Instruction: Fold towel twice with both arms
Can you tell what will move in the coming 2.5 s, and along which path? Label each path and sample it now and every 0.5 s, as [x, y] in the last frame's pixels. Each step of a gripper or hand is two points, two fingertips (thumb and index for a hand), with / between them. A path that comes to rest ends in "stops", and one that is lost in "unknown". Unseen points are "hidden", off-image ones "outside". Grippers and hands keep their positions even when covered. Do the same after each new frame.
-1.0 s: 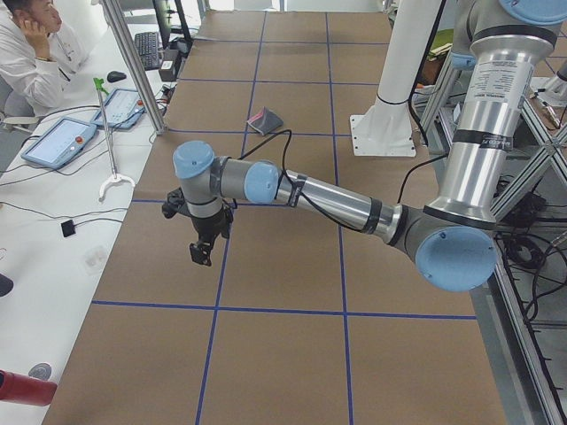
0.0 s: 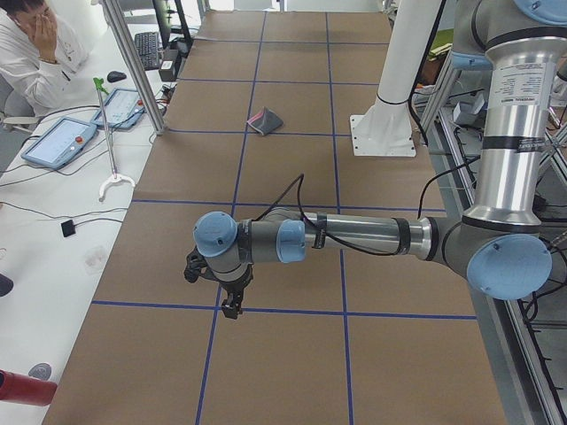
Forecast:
seated person's hand: [34, 28]/[40, 15] [33, 30]/[39, 16] [33, 31]/[38, 17] [35, 34]/[41, 19] [39, 37]/[45, 23] [42, 39]/[49, 26]
robot's left gripper: [239, 311]/[249, 280] [246, 313]/[256, 281] [249, 312]/[259, 280] [254, 311]/[264, 279] stops

